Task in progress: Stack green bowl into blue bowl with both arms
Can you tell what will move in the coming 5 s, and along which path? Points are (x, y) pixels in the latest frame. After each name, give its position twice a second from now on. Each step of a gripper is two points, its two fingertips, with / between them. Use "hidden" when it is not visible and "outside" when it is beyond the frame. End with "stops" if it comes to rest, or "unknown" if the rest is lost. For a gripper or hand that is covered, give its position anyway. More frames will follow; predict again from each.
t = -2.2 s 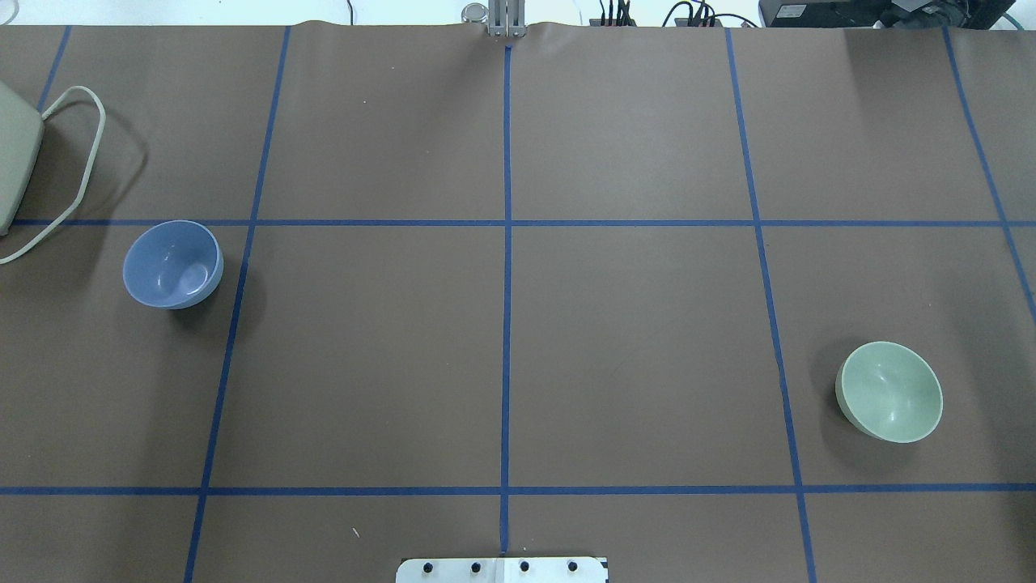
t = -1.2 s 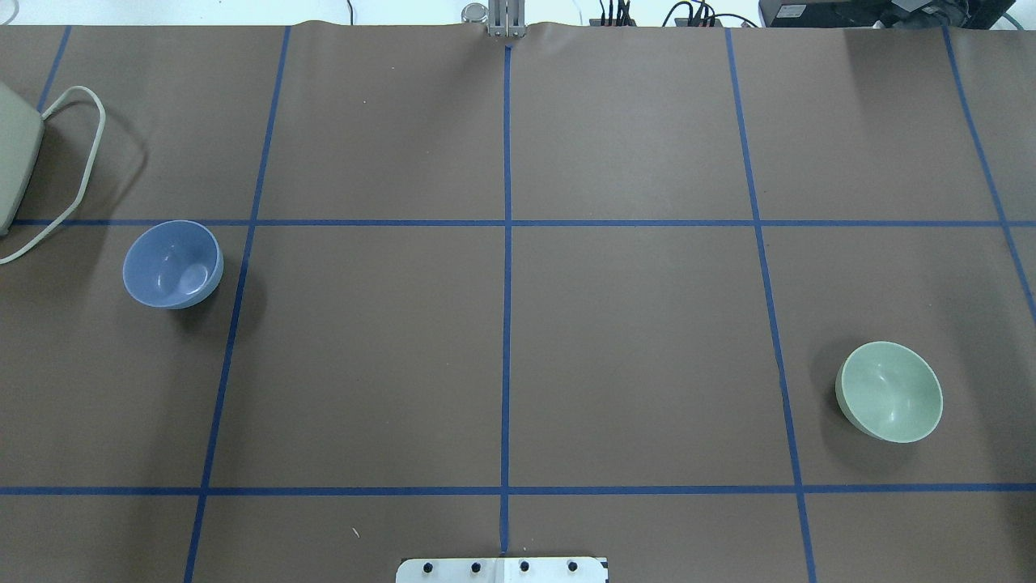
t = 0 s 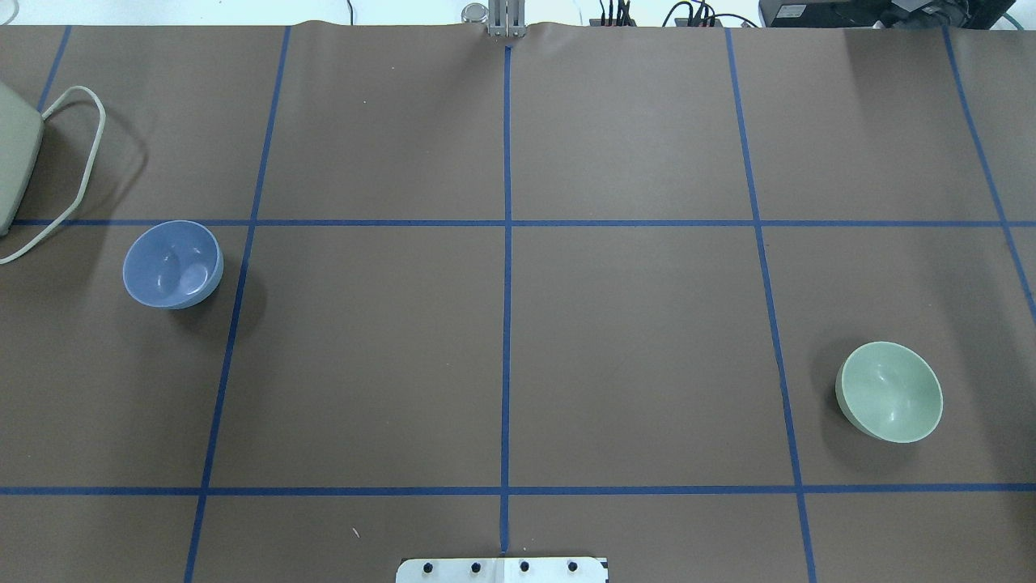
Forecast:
blue bowl: (173, 264) (173, 264) (173, 264) (173, 264) (181, 257) (281, 243) (413, 234) (490, 286) (511, 306) stops
robot's left gripper: outside outside (75, 224)/(131, 231) (109, 249)/(151, 256) (144, 251)/(146, 251) (198, 212)/(200, 212) (374, 231)/(376, 231) (459, 283)/(462, 284) (466, 295)/(479, 296) (382, 234)/(438, 245) (127, 135)/(185, 156)
robot's right gripper: outside outside outside (1034, 201)/outside (1034, 201)/outside (1034, 201)/outside (1033, 201)/outside (1033, 202)/outside (1031, 200)/outside (989, 201)/outside (955, 272)/(1019, 271)

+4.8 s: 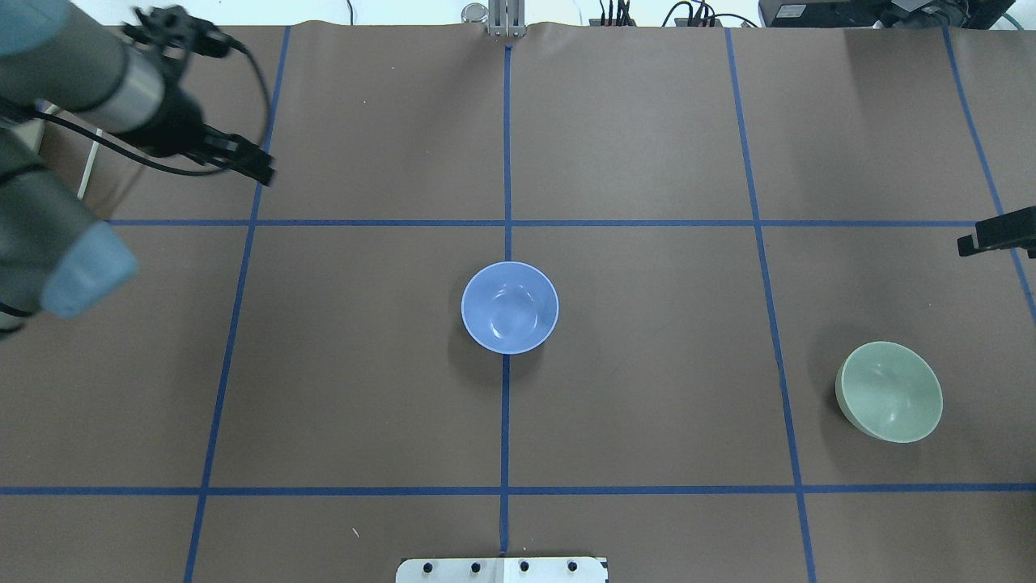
green bowl: (889, 392) (889, 392) (889, 392) (889, 392) (886, 391) (876, 361) (782, 269) (626, 245) (526, 271) (513, 296) (509, 308)
robot's left gripper: (226, 165)/(285, 183) outside outside outside outside outside outside outside stops
robot's right gripper: (961, 246)/(1025, 247) (944, 316)/(1010, 309) (925, 343)/(986, 332) (914, 366)/(950, 356) (913, 380)/(926, 375) (916, 355)/(919, 354) (832, 271)/(835, 271) (670, 243)/(673, 244) (573, 283)/(576, 283) (559, 306)/(563, 306) (556, 316)/(559, 317)

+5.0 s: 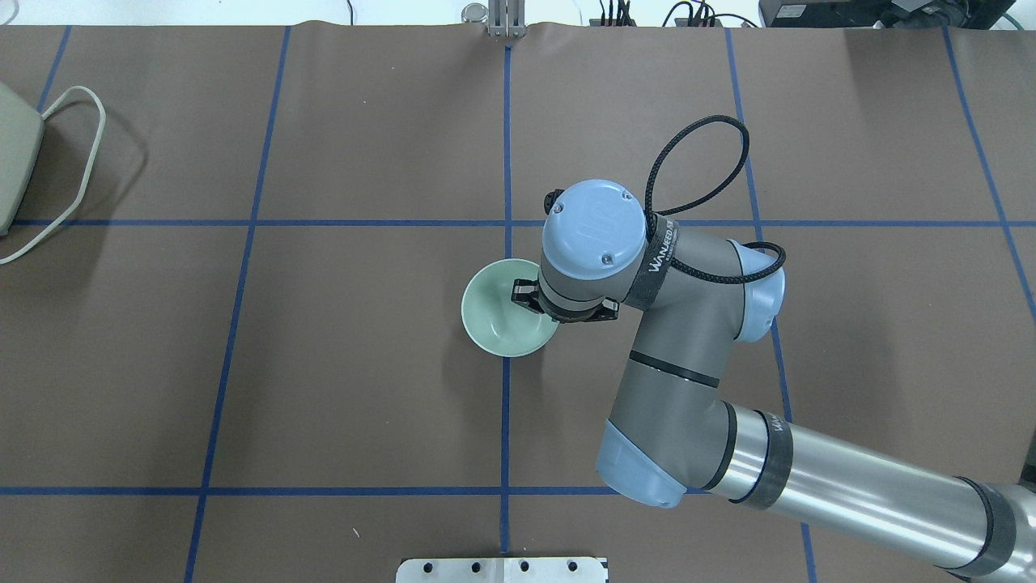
robot's right gripper: (556, 316)/(560, 316) (544, 315)/(547, 315) (540, 309)/(554, 312) (575, 237)/(627, 246) (732, 163)/(794, 163) (940, 170)/(1003, 160) outside outside stops

